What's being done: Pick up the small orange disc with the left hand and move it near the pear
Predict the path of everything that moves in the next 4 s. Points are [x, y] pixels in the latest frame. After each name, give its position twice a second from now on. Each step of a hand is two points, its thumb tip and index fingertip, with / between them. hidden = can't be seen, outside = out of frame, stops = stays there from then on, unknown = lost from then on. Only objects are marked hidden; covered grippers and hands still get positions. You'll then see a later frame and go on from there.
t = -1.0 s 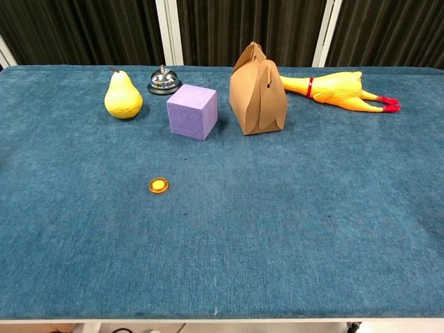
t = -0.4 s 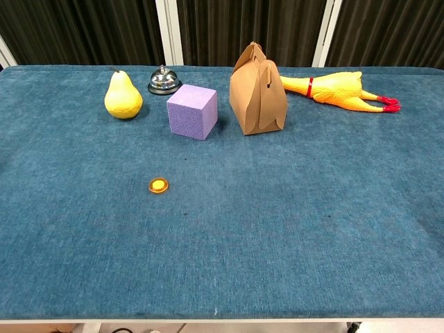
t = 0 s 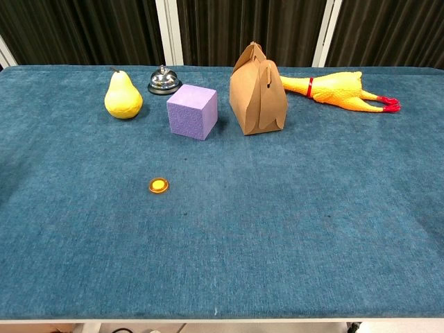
small orange disc: [158, 185] [158, 185] [158, 185] [158, 185] [158, 185] [158, 185] [154, 181] [134, 157] [95, 89]
left robot hand: outside [54, 157]/[83, 84] [109, 180]/[134, 135] [137, 199]/[159, 162] [152, 200]/[172, 168] [154, 199]/[172, 172] [151, 191]/[163, 171] [126, 166]/[139, 148] [82, 95]/[101, 77]

